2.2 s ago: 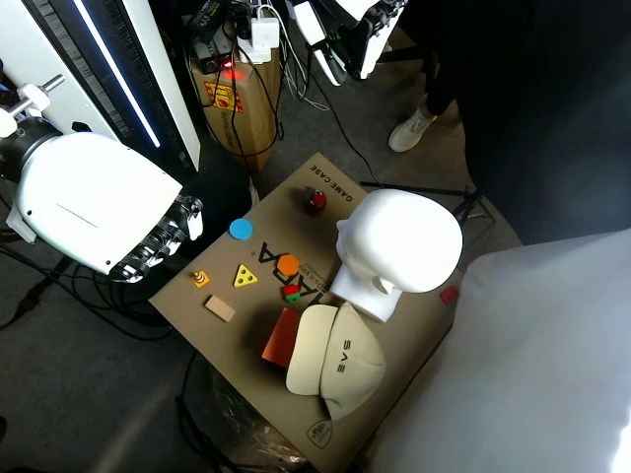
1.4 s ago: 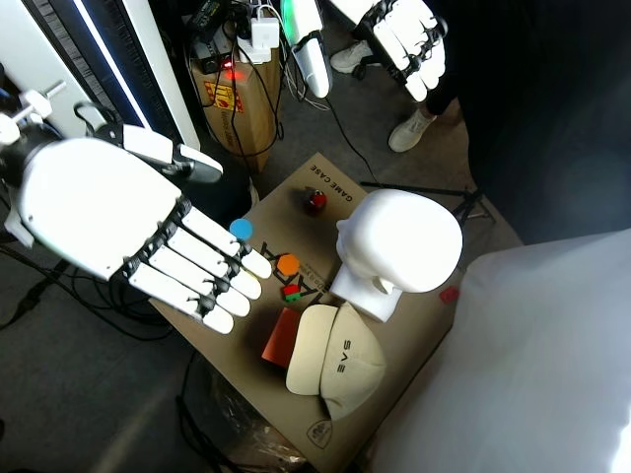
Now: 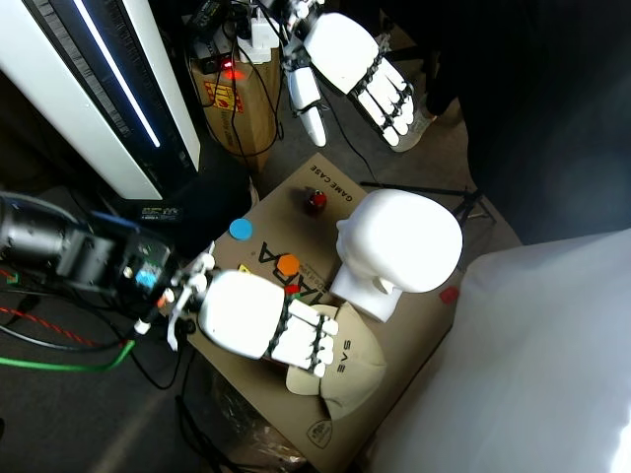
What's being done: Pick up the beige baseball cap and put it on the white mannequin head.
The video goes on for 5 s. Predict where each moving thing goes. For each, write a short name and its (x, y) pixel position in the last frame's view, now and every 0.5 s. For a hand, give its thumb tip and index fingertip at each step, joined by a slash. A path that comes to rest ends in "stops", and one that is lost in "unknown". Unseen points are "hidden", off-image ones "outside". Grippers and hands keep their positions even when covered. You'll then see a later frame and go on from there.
beige baseball cap: (336, 359) (336, 359) (336, 359) (336, 359) (336, 359) (336, 359) (336, 359) (335, 360) (333, 361) (357, 399) (424, 382)
left robot hand: (298, 317)/(336, 328) (304, 340)/(339, 352) (311, 345)/(346, 352) (315, 348)/(350, 357) (318, 345)/(356, 350) (320, 345)/(358, 351) (321, 346)/(357, 351) (322, 349)/(352, 353) (323, 352)/(348, 355) (364, 372)/(391, 375) (422, 329)/(451, 315)
right robot hand: (321, 145)/(395, 144) (334, 159)/(405, 158) (334, 164)/(400, 166) (333, 162)/(404, 168) (340, 162)/(411, 167) (344, 162)/(416, 166) (347, 162)/(419, 165) (350, 161)/(422, 163) (353, 160)/(424, 160) (359, 156)/(427, 159) (362, 152)/(429, 156)

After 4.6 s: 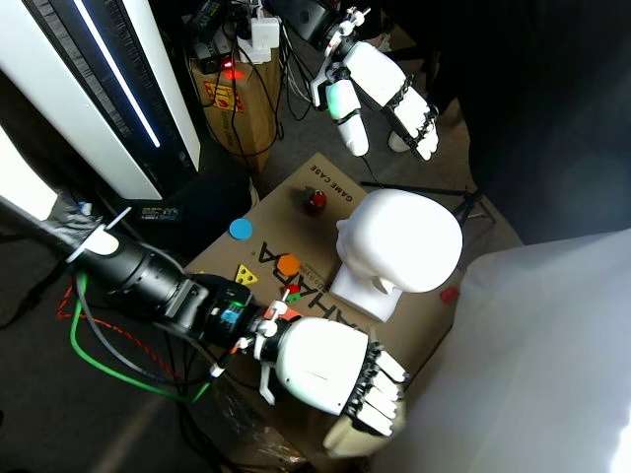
beige baseball cap: (363, 408) (440, 375) (476, 317) (494, 263) (477, 241) (464, 243) (497, 236) (486, 211) (460, 201) (423, 207) (411, 216)
left robot hand: (375, 377)/(402, 379) (434, 317)/(463, 299) (449, 248)/(479, 224) (455, 188)/(482, 163) (442, 170)/(464, 150) (432, 173)/(452, 156) (466, 163)/(493, 140) (446, 142)/(470, 120) (405, 144)/(426, 124) (353, 168)/(373, 148) (346, 177)/(365, 161)
right robot hand: (361, 155)/(428, 159) (363, 151)/(430, 155) (363, 133)/(430, 134) (362, 118)/(428, 118) (360, 115)/(426, 116) (362, 118)/(428, 119) (362, 118)/(427, 119) (361, 118)/(426, 119) (360, 117)/(425, 119) (358, 118)/(423, 120) (348, 121)/(414, 124)

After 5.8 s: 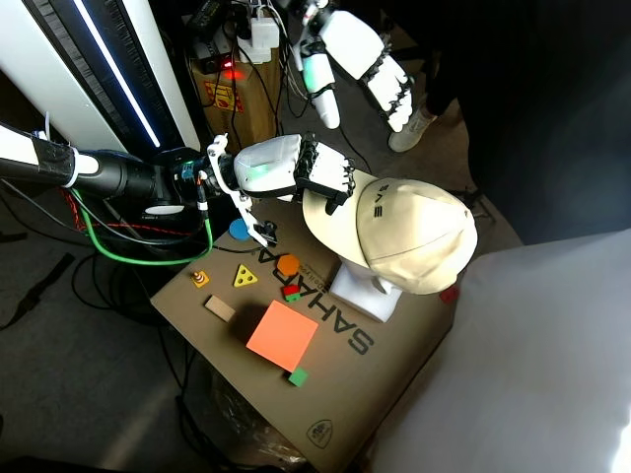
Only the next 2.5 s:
left robot hand: (333, 193)/(351, 181) (332, 194)/(350, 183) (329, 194)/(348, 184) (323, 189)/(348, 184) (303, 184)/(335, 173) (286, 180)/(325, 165)
right robot hand: (333, 127)/(398, 130) (319, 127)/(385, 133) (313, 129)/(380, 136) (321, 128)/(388, 134) (340, 131)/(410, 135) (355, 134)/(428, 136)

